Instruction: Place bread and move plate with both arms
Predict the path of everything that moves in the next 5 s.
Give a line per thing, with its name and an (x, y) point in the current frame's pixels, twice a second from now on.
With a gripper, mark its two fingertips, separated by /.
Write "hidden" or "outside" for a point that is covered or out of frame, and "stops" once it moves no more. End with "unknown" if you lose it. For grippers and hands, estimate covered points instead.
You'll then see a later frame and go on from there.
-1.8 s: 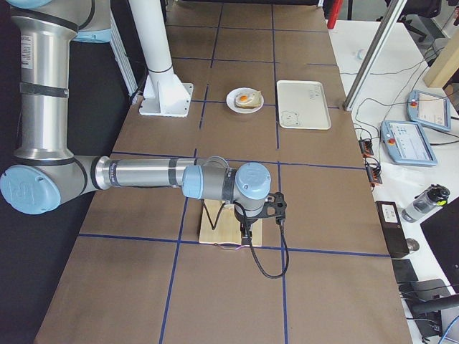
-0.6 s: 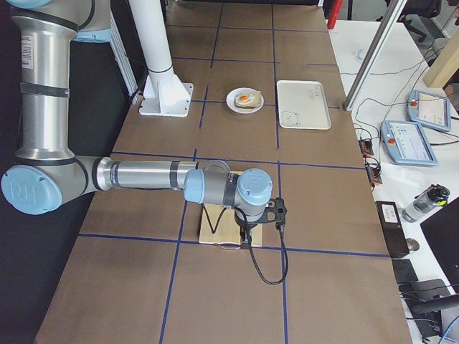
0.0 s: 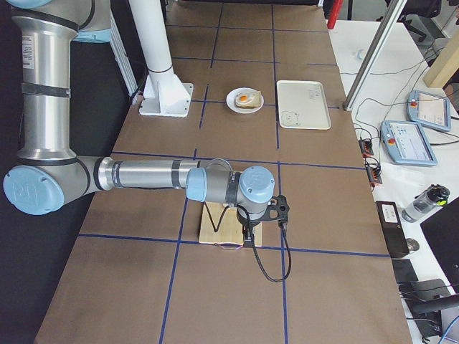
robot's left gripper: outside outside outside outside outside/(255, 0) (255, 3)/(256, 7) stops
robot's right gripper: (246, 214)/(247, 240) (248, 213)/(249, 239) (260, 204)/(263, 230) (264, 200)/(267, 225) (262, 194)/(263, 218) (254, 190)/(252, 212) (246, 195)/(244, 215) (242, 201)/(240, 218) (240, 206)/(239, 217) stops

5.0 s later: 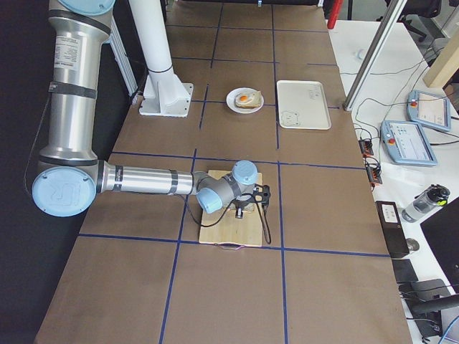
plain bread slice: (238, 199) (241, 194) (254, 171) (266, 138) (258, 114) (250, 89) (248, 87) (248, 92) (247, 97) stops
robot's left gripper: (257, 5)/(258, 9) (257, 5)/(258, 8) (257, 5)/(258, 9) (257, 5)/(258, 9) (257, 5)/(258, 9) (257, 5)/(258, 9) (257, 5)/(258, 9) (257, 6)/(257, 10) (259, 15)/(259, 18) (259, 29)/(260, 31) (256, 48)/(260, 47)
robot's right gripper: (239, 208)/(239, 213) (240, 208)/(240, 209) (252, 186)/(252, 187) (271, 137)/(271, 138) (267, 89)/(267, 90) (247, 82)/(247, 83) (241, 95)/(241, 96) (242, 101)/(242, 102) (250, 95)/(247, 106) (261, 100)/(257, 115) (263, 111)/(265, 123)

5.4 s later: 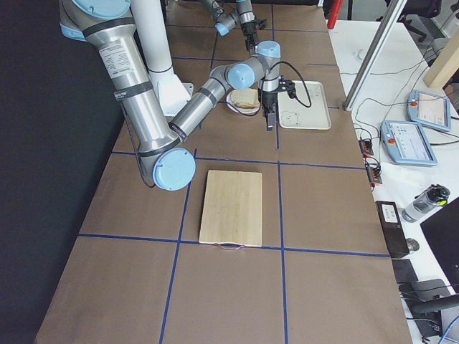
plain bread slice: (245, 97) (245, 97) (245, 97) (245, 97) (245, 97) (245, 98) (250, 98) (269, 93) (289, 88) (305, 91) (310, 93)
white round plate: (245, 100) (245, 100) (245, 100) (245, 100) (245, 100) (245, 101) (249, 101) (268, 95) (287, 89) (303, 93) (308, 95)
toast with fried egg: (248, 100) (248, 100) (248, 100) (248, 100) (248, 100) (248, 101) (252, 101) (271, 95) (290, 90) (305, 93) (311, 95)
robot's left gripper: (245, 65)/(250, 62) (238, 81)/(241, 78) (238, 88)/(241, 86) (238, 91)/(240, 90) (238, 94)/(240, 93) (238, 94)/(239, 94) (239, 90)/(240, 90) (256, 83)/(256, 83) (281, 85)/(282, 84) (294, 90)/(294, 89) (293, 91)/(294, 91)
robot's right gripper: (265, 122)/(270, 136) (264, 131)/(269, 147) (263, 132)/(269, 148) (263, 132)/(269, 148) (263, 133)/(269, 149) (263, 133)/(269, 149) (265, 138)/(270, 154) (260, 160)/(265, 178) (258, 182)/(262, 204) (258, 194)/(261, 217) (257, 196)/(260, 220)

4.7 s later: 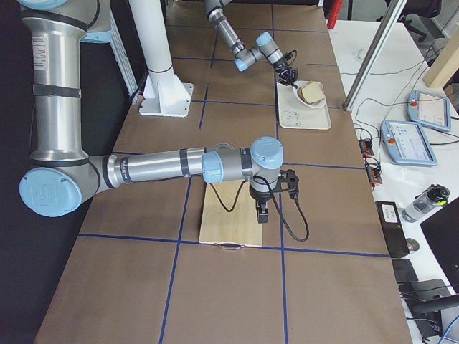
robot's left gripper: (294, 90)/(295, 90) (290, 92)/(292, 91) (279, 78)/(289, 76) (278, 43)/(285, 46) (280, 13)/(282, 18) outside/(273, 3) outside outside stops
robot's right gripper: (258, 195)/(261, 219) (257, 197)/(260, 220) (257, 199)/(259, 223) (256, 206)/(258, 230) (246, 220)/(246, 245) (237, 224)/(236, 250) stops

